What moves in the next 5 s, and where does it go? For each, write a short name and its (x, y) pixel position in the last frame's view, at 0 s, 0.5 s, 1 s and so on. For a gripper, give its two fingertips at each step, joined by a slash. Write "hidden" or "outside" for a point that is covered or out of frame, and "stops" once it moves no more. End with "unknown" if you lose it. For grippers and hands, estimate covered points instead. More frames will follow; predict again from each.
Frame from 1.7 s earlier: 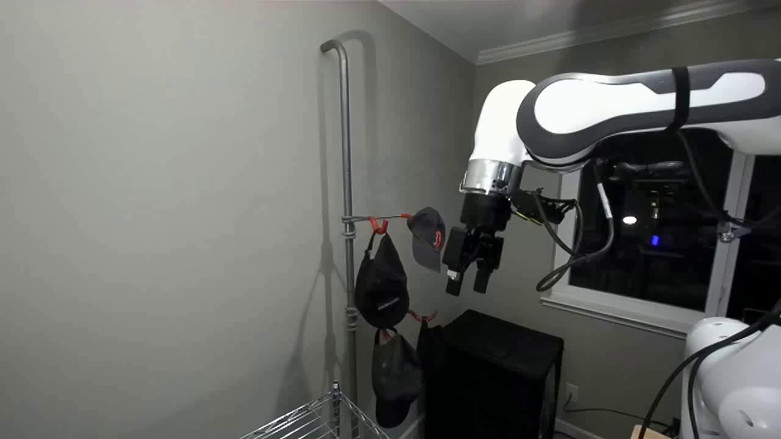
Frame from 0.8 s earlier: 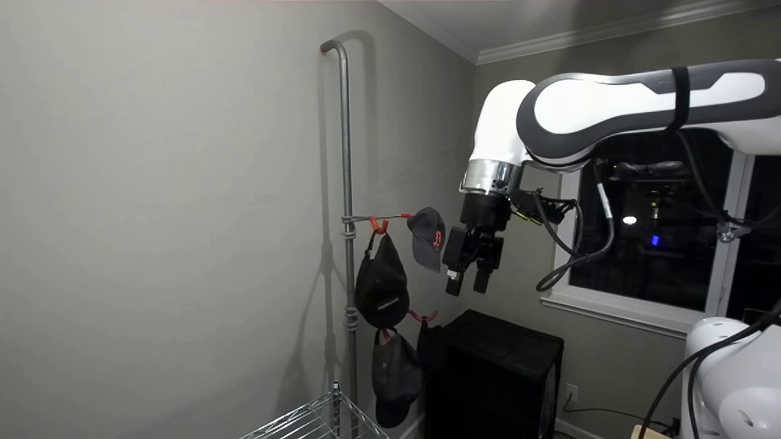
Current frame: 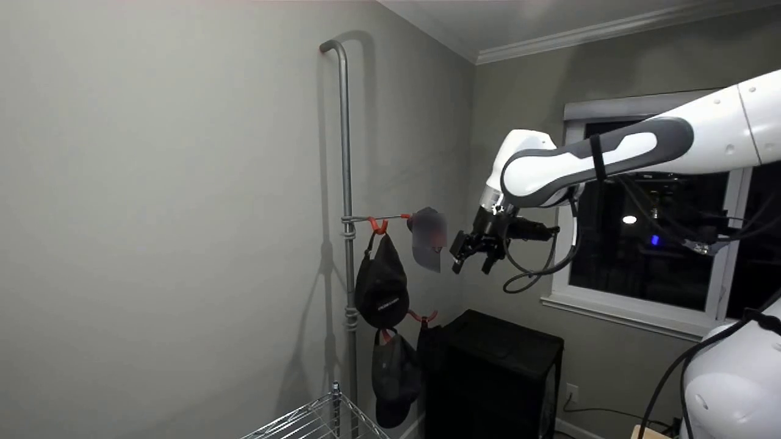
gripper: (484, 272)/(457, 272) (496, 284)/(470, 284) (514, 308)/(487, 307) (510, 310)/(484, 308) (501, 314)/(475, 310) (490, 335)/(465, 330) (460, 325)/(437, 319) (455, 346)/(432, 340) (446, 339)/(424, 333) (440, 331)/(419, 327) (432, 334)/(416, 331)

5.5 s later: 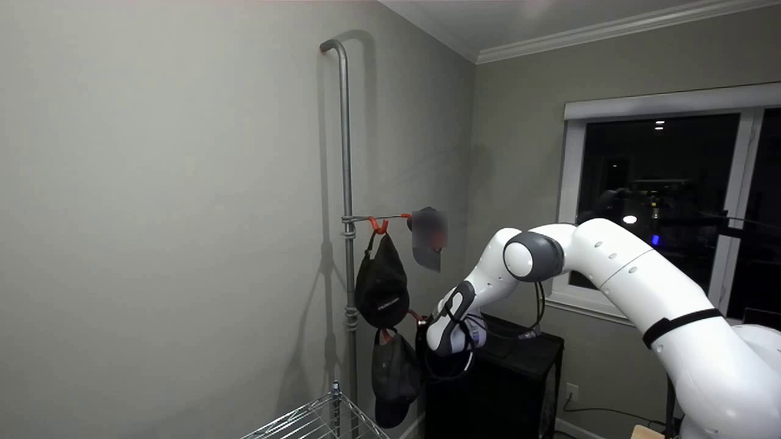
plain black cap: (432, 349) (443, 334) (455, 320) (462, 321) (469, 324) (474, 329) (464, 360) (431, 372) (397, 385) (386, 406) hidden
gripper: (428, 335)/(422, 334) (432, 326)/(431, 326) (446, 300)/(444, 300) (458, 295)/(457, 295) (480, 293)/(479, 293) (471, 308)/(469, 308) (456, 340)/(454, 341) (424, 347)/(423, 348) (385, 348)/(383, 349) (374, 370)/(372, 371) (352, 438)/outside

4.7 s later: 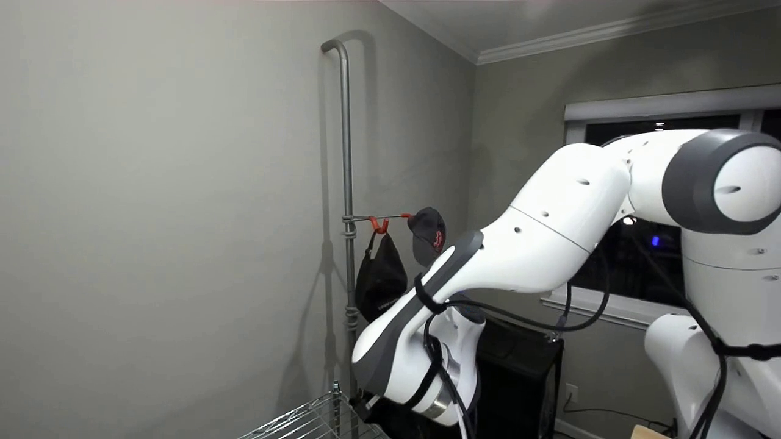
gripper: (365, 408)/(364, 409) outside (310, 438)/outside (296, 433)/(286, 438) (304, 416)/(274, 430) (342, 376)/(305, 389) (396, 328)/(365, 338) (426, 298)/(397, 302) (418, 270)/(392, 271) (425, 266)/(402, 268) (423, 275)/(404, 277)

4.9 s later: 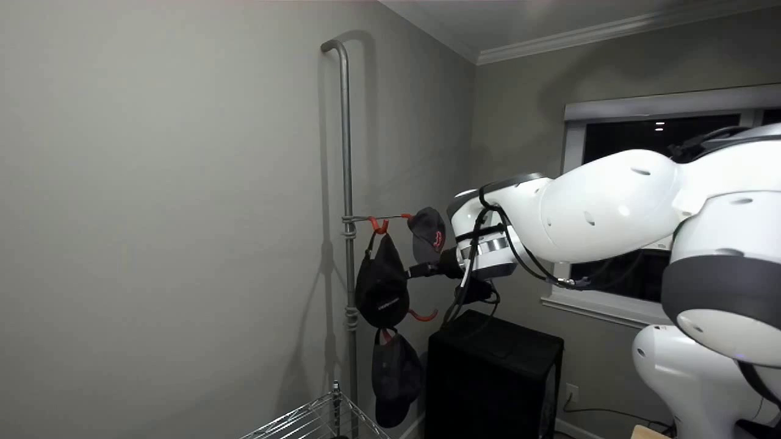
gripper: (425, 274)/(405, 276) (415, 275)/(396, 276) (405, 274)/(385, 275) (396, 269)/(386, 270) (392, 270)/(391, 270) (396, 261)/(394, 261) (403, 258)/(401, 258) (409, 251)/(405, 250) (410, 258)/(395, 257) (413, 257)/(389, 254) (401, 259)/(378, 256)

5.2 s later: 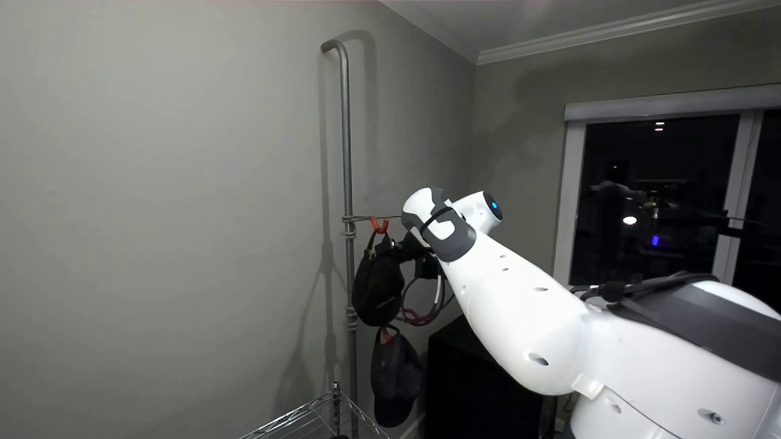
gripper: (397, 261)/(374, 259) (388, 269)/(371, 267) (385, 265)/(380, 265) (403, 247)/(402, 247) (417, 238)/(416, 237) (424, 236)/(414, 233) (432, 250)/(413, 244) (415, 257)/(393, 251) (390, 266)/(372, 262) (379, 263)/(371, 262) (383, 258)/(382, 258)

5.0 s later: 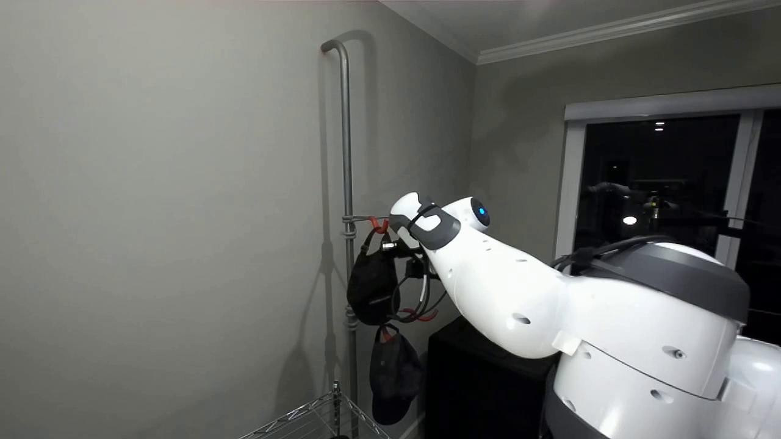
gripper: (383, 258)/(382, 258) (404, 241)/(403, 241) (411, 219)/(409, 219) (420, 221)/(410, 219) (441, 239)/(419, 238) (446, 257)/(422, 261) (432, 265)/(407, 270) (407, 272)/(381, 275) (392, 271)/(372, 273) (382, 271)/(376, 272) (391, 255)/(389, 255)

